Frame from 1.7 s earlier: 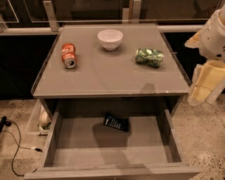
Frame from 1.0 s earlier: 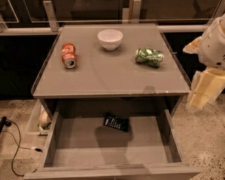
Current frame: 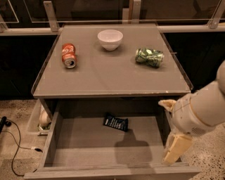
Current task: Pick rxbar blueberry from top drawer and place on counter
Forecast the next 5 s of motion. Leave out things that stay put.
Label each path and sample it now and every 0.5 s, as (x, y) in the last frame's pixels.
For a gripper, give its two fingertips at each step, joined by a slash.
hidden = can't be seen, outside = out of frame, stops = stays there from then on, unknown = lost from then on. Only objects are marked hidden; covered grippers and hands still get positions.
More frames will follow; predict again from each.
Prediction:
robot gripper with yellow fingers: (159, 103)/(165, 163) (154, 110)/(157, 168) (148, 109)/(147, 163) (141, 105)/(135, 154) (131, 103)/(121, 146) (123, 108)/(111, 146) (122, 109)/(108, 145) (123, 109)/(108, 144) (126, 110)/(110, 144) (127, 112)/(112, 142) (124, 114)/(112, 137)

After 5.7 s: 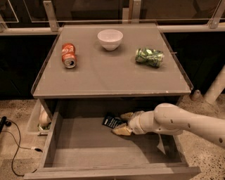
dark blue snack bar: (115, 123) (116, 121) (116, 120) (120, 122) (126, 123) (132, 121) (135, 111) (131, 96) (127, 89) (115, 74) (104, 67)
robot gripper with yellow fingers: (121, 116)/(113, 131) (120, 116)/(114, 129) (120, 116)/(115, 127) (124, 118)/(119, 129) (129, 118)/(125, 130) (136, 115)/(131, 130) (137, 105)/(133, 122) (134, 89)/(130, 107) (131, 81)/(127, 99) (119, 67)/(116, 82) (108, 61)/(105, 75)

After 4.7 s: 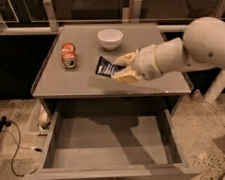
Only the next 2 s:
dark blue snack bar: (110, 69) (100, 67) (97, 66) stops
robot gripper with yellow fingers: (115, 62)/(112, 77) (104, 60)/(102, 73) (101, 60)/(99, 72) stops

